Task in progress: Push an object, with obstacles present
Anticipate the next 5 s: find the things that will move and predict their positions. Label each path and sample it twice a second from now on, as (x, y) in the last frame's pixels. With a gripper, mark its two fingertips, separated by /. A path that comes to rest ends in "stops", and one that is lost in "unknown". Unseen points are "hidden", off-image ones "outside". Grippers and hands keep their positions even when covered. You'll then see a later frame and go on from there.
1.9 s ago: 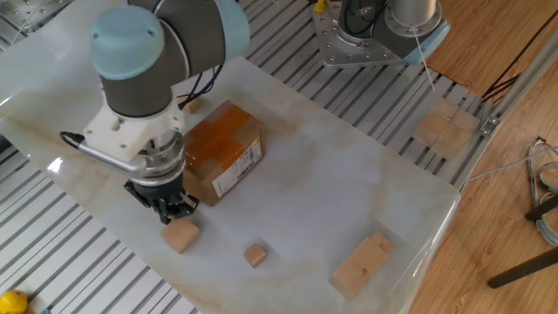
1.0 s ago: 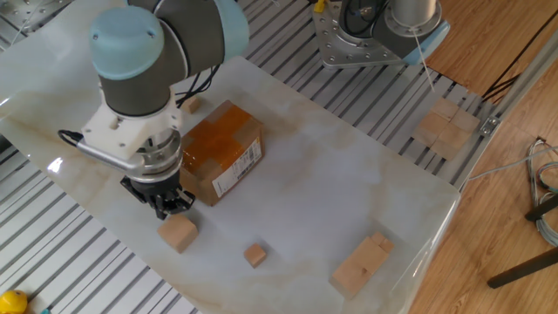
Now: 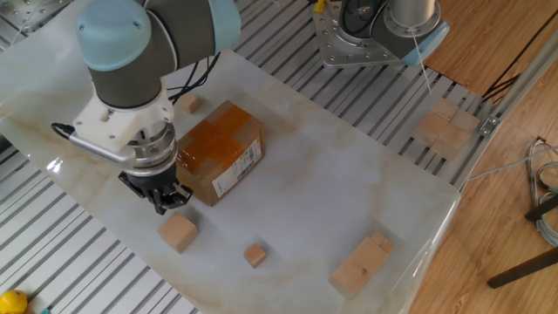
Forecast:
large wooden cube: (178, 232) (178, 232) (178, 232) (187, 236) (202, 246) stops
gripper: (163, 210)/(162, 210) (159, 211)/(159, 211) (158, 214)/(158, 214) (167, 226)/(166, 226) (185, 239)/(184, 239) (188, 238)/(187, 238) (183, 234)/(183, 234) (175, 227)/(175, 227) (168, 225)/(167, 224) (174, 229)/(174, 229) (185, 236)/(184, 235)

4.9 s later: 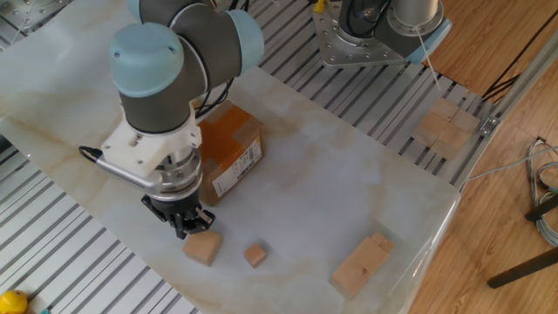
large wooden cube: (202, 246) (208, 249) (213, 252) (214, 253) (214, 253) (216, 252) (216, 252) (216, 252) (217, 251) (223, 242) (228, 237)
gripper: (183, 234)/(182, 234) (196, 243)/(196, 243) (200, 243)/(199, 242) (194, 241)/(194, 240) (191, 243)/(190, 243) (187, 259)/(187, 259) (187, 267)/(186, 266) (189, 273)/(189, 273) (196, 277)/(195, 277) (207, 265)/(207, 264) (216, 254)/(215, 254)

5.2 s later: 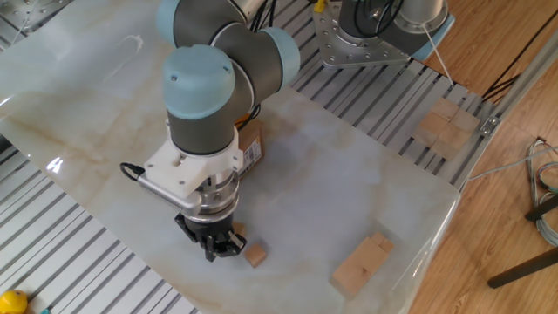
large wooden cube: (228, 237) (230, 236) (234, 231) (242, 223) (246, 221) (253, 216) (259, 212) (273, 204) (275, 202) (279, 198) (280, 196)
gripper: (213, 256)/(212, 256) (211, 256)/(210, 256) (217, 242)/(217, 242) (223, 234)/(223, 233) (228, 235)/(227, 234) (241, 226)/(240, 225) (244, 222)/(244, 222) (258, 219)/(258, 219) (265, 216)/(265, 216) (266, 213)/(266, 213) (270, 208)/(269, 208)

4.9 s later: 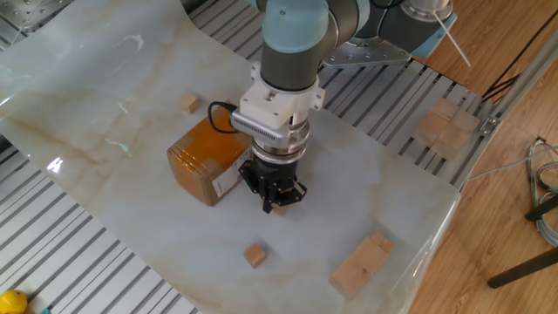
large wooden cube: (280, 196) (280, 196) (280, 195) (280, 195) (280, 195) (280, 195) (280, 195) (289, 200) (295, 202) stops
gripper: (269, 209)/(268, 209) (271, 207)/(270, 206) (265, 208)/(264, 208) (253, 201)/(252, 201) (249, 195)/(248, 195) (255, 188)/(254, 188) (264, 191)/(263, 191) (273, 195)/(272, 195) (278, 197)/(278, 197) (278, 194)/(277, 194) (270, 189)/(270, 188)

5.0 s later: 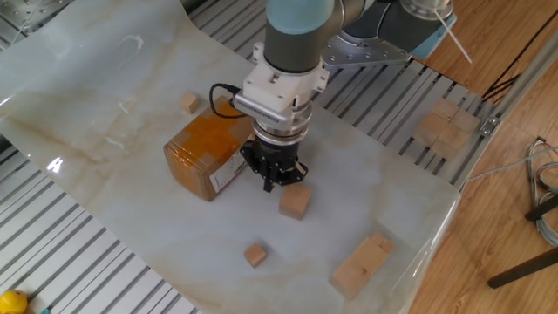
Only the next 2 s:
gripper: (270, 189)/(270, 188) (267, 184)/(267, 184) (259, 186)/(259, 186) (269, 166)/(268, 166) (270, 154)/(269, 154)

